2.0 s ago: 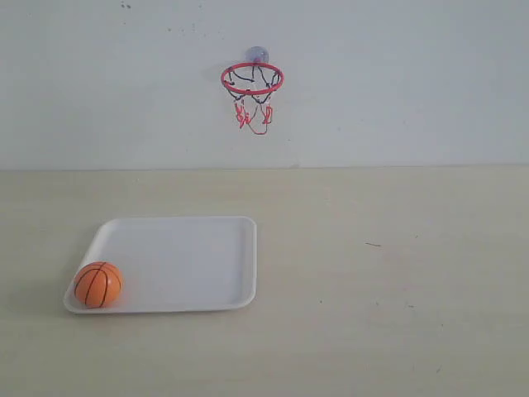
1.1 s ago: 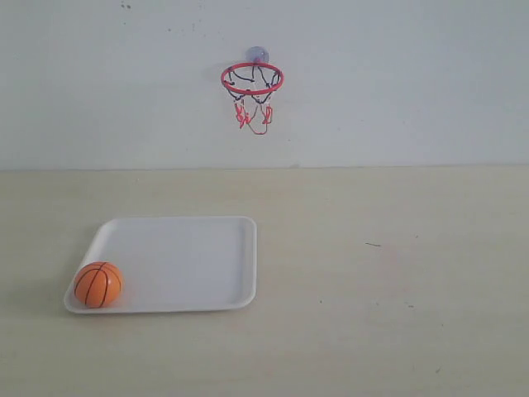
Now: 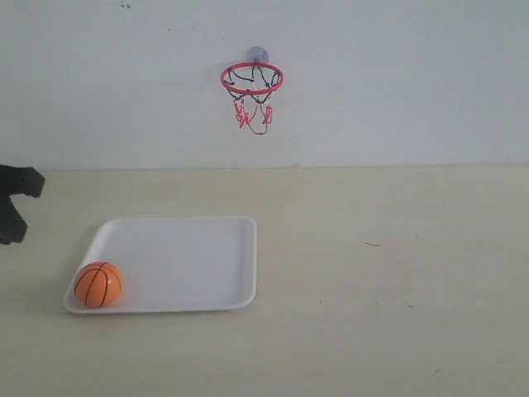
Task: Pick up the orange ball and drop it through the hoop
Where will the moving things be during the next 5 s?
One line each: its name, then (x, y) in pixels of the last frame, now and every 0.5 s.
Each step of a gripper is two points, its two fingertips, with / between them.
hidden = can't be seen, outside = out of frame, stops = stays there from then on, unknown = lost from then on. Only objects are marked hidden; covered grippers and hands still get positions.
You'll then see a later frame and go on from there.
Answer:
small orange basketball: (98, 285) (98, 285) (97, 285) (86, 287) (86, 288) (85, 287) (89, 286) (99, 260) (149, 143) (198, 65) (227, 48)
robot's left gripper: (10, 231)/(16, 230) (43, 236)/(92, 234) (88, 262)/(141, 270) (75, 266)/(128, 280) (72, 280)/(122, 296) (68, 279)/(116, 296) (73, 282)/(107, 294) (77, 265)/(111, 277) (128, 124)/(160, 129) (190, 64)/(214, 56) (223, 55)/(242, 41)

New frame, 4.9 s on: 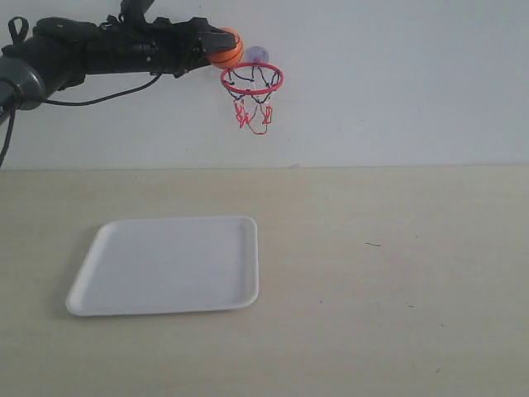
small orange basketball: (223, 48) (245, 50) (256, 155) (241, 195) (218, 277) (215, 261) (218, 278) (216, 281) stops
robot's left gripper: (215, 55)/(235, 41) (235, 55)/(256, 43) (228, 61)/(254, 50) (210, 86)/(211, 85) (192, 116)/(193, 115) (160, 182)/(161, 181) (122, 320)/(123, 319) (112, 349)/(113, 348) (64, 323)/(64, 326) outside outside

